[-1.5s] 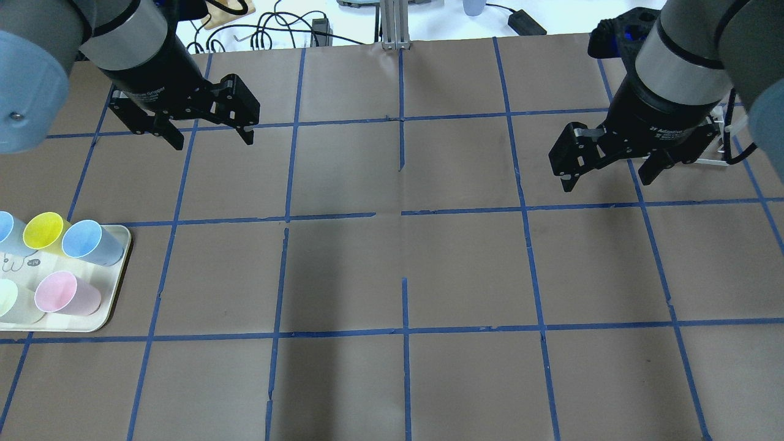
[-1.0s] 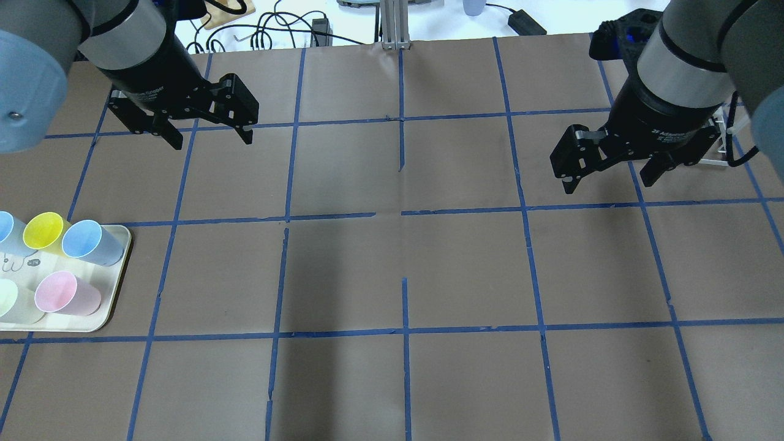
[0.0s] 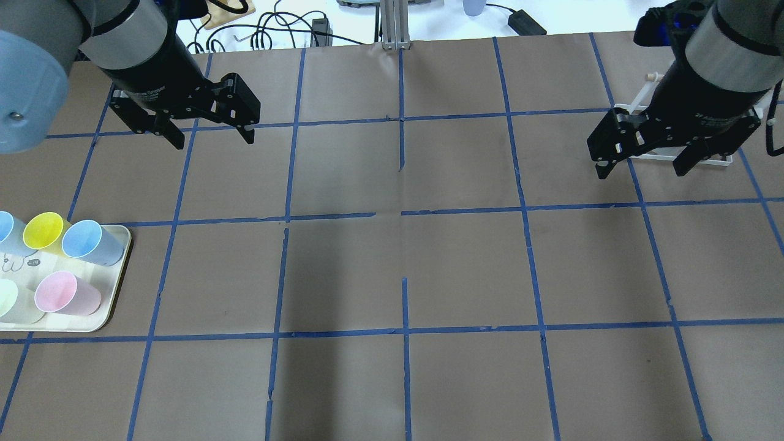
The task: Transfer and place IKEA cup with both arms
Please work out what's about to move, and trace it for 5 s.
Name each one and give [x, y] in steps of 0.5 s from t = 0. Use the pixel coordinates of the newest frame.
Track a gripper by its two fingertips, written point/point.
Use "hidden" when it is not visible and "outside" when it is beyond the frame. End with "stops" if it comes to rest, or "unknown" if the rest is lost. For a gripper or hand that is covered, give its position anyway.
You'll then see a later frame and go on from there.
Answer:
robot's right gripper: [602, 171]/[674, 169] [638, 138]/[705, 131] [671, 122]/[728, 108] [679, 122]/[730, 106] [672, 122]/[720, 107] [668, 124]/[714, 109] [664, 126]/[708, 112] [665, 127]/[705, 114] [665, 125]/[705, 112] [661, 123]/[700, 110] [659, 122]/[698, 109]

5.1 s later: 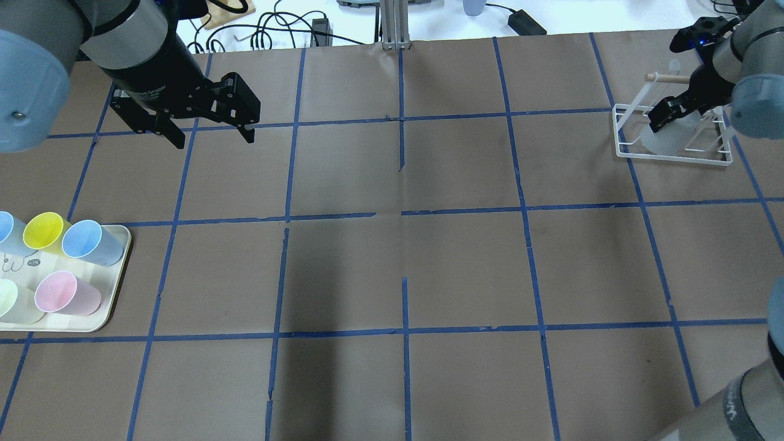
white plastic cup: [669, 131] [668, 131] [670, 130] [685, 121] [681, 112] [636, 113] [567, 104] [510, 89] [478, 91] [457, 101] [445, 106]
robot's left gripper: [185, 145]/[249, 139] [185, 145]/[249, 139] [185, 145]/[249, 139] [185, 145]/[249, 139] [187, 149]/[247, 137] [196, 161]/[246, 140] [250, 157]/[284, 121] [310, 141]/[324, 88] [358, 119]/[361, 58] [389, 105]/[386, 43] [412, 113]/[413, 58]
robot's right gripper: [659, 123]/[698, 110] [661, 124]/[698, 112] [664, 123]/[696, 112] [677, 114]/[711, 103] [708, 97]/[746, 84] [668, 102]/[701, 93] [565, 90]/[586, 101] [508, 63]/[518, 91] [489, 68]/[494, 100] [456, 88]/[461, 120] [434, 98]/[441, 130]

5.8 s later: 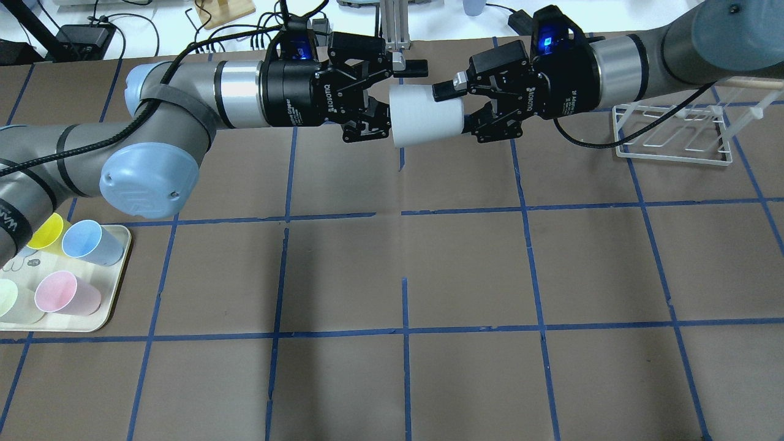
white plastic cup: [426, 114] [434, 116] [435, 113] [435, 110] [383, 134] [328, 159] [250, 191] [149, 206] [67, 214] [17, 235] hidden
robot's left gripper: [427, 110]/[429, 69] [430, 100]/[431, 79] [430, 91]/[431, 87] [430, 89]/[430, 87] [412, 104]/[413, 101] [357, 130]/[358, 128] [270, 187]/[272, 187] [171, 210]/[173, 210] [77, 223]/[78, 224] [0, 254]/[0, 256] outside
robot's right gripper: [433, 97]/[440, 129] [440, 97]/[447, 129] [441, 96]/[448, 129] [449, 83]/[458, 131] [497, 73]/[510, 125] [546, 85]/[576, 134] [586, 131]/[648, 162] [577, 160]/[648, 173] [566, 173]/[638, 182] [557, 178]/[628, 184] [563, 171]/[635, 178]

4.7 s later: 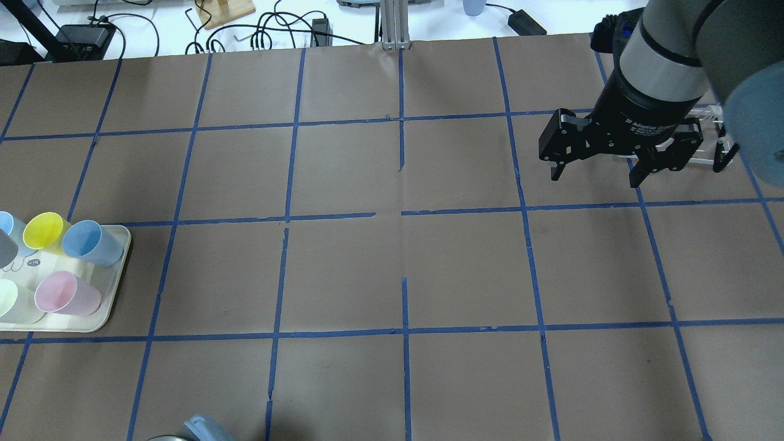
robot's left gripper: outside outside outside outside outside outside outside outside outside [24, 231]/[68, 248] [119, 198]/[178, 207]

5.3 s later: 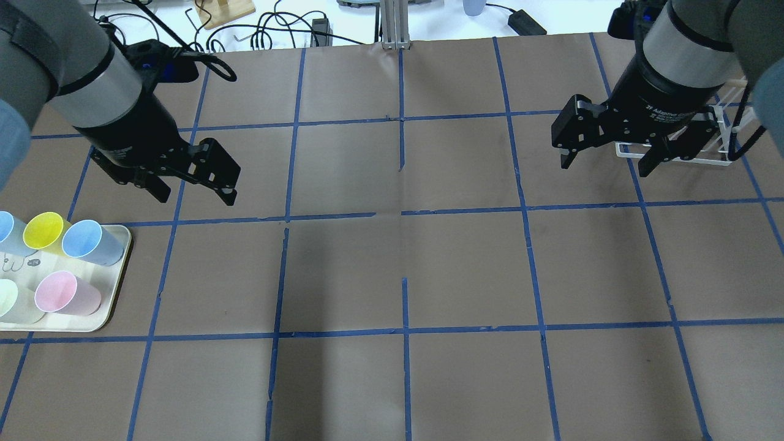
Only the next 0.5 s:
robot's left gripper: [165, 198]/[226, 201] [199, 190]/[260, 194]

